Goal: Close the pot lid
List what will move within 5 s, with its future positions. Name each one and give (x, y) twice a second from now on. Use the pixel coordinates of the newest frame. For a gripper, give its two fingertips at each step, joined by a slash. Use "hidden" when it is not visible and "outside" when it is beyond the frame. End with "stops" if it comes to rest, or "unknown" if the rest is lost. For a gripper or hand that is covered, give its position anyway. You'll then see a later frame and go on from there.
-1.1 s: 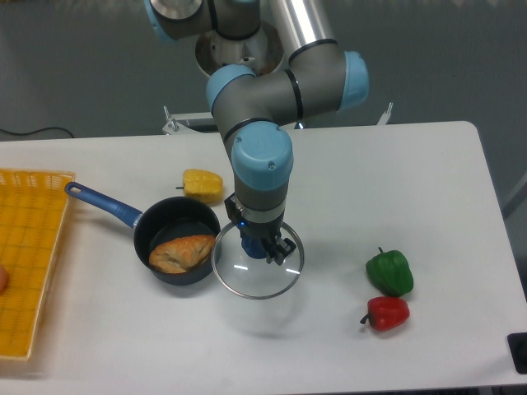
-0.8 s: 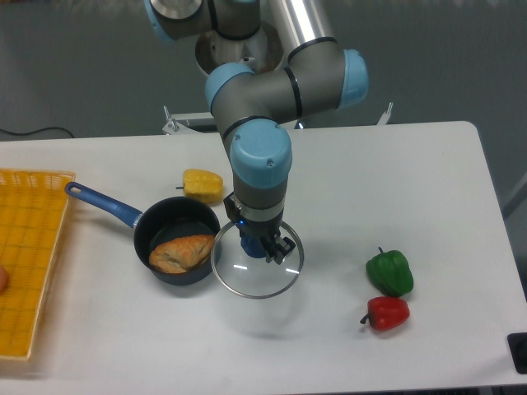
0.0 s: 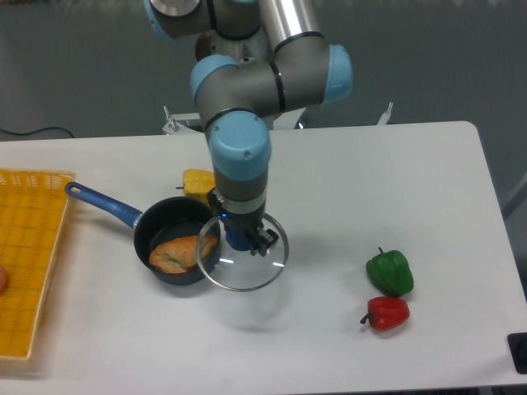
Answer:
glass pot lid with blue knob: (242, 251) (207, 246) (190, 238) (184, 235) (181, 235) stops
gripper: (252, 247)/(236, 233) (212, 244)/(197, 231) (196, 235)/(182, 222) (188, 233)/(174, 220) (186, 234)/(173, 221) (184, 234)/(170, 221) (184, 235)/(170, 221) (184, 236)/(168, 220) (188, 239)/(162, 213) (188, 243)/(157, 215) (232, 244)/(201, 212)

